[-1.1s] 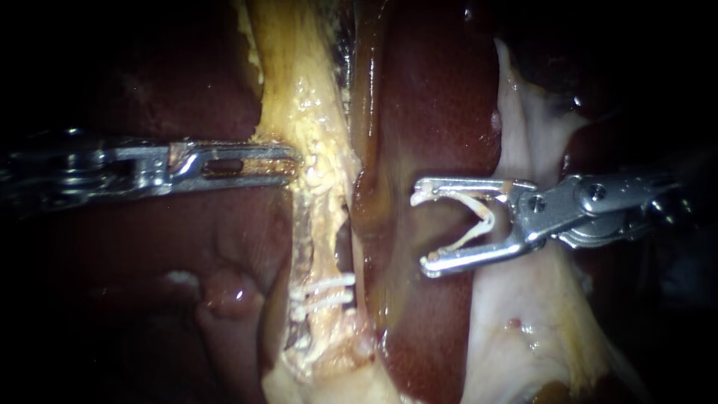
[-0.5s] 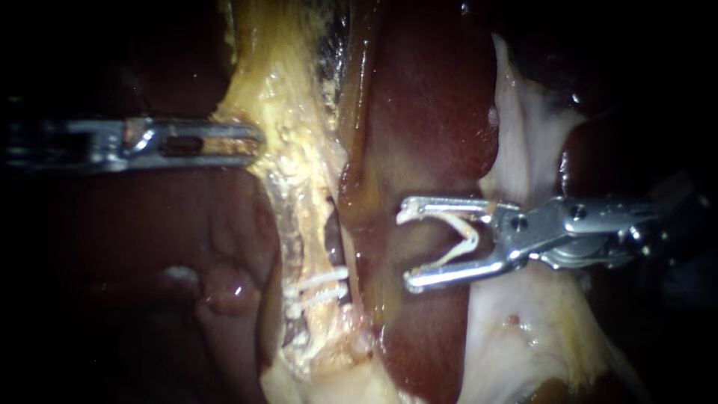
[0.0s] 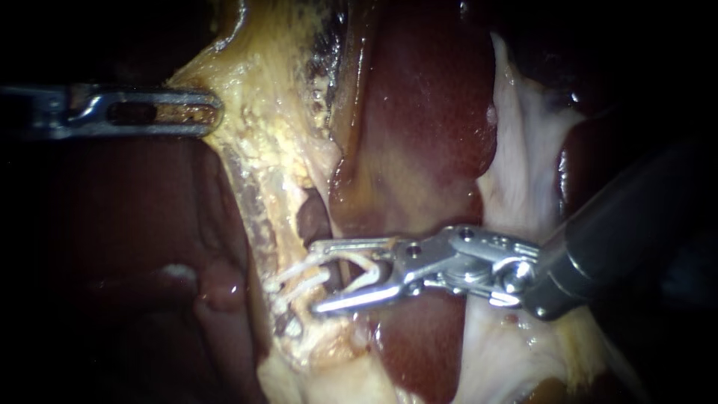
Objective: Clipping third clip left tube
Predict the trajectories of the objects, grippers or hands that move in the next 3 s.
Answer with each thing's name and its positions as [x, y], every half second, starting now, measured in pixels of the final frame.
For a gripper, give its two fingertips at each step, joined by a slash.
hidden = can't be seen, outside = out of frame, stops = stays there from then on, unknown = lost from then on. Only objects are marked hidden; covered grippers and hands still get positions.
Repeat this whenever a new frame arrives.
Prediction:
white surgical clip: [349, 272] [331, 252] [318, 250] [299, 261] [274, 273] [245, 263] [256, 212]
right gripper: [309, 247]/[313, 310] [300, 228]/[294, 286] [291, 228]/[281, 284] [269, 244]/[265, 293] [236, 260]/[246, 302] [209, 252]/[213, 282] [222, 205]/[223, 223]

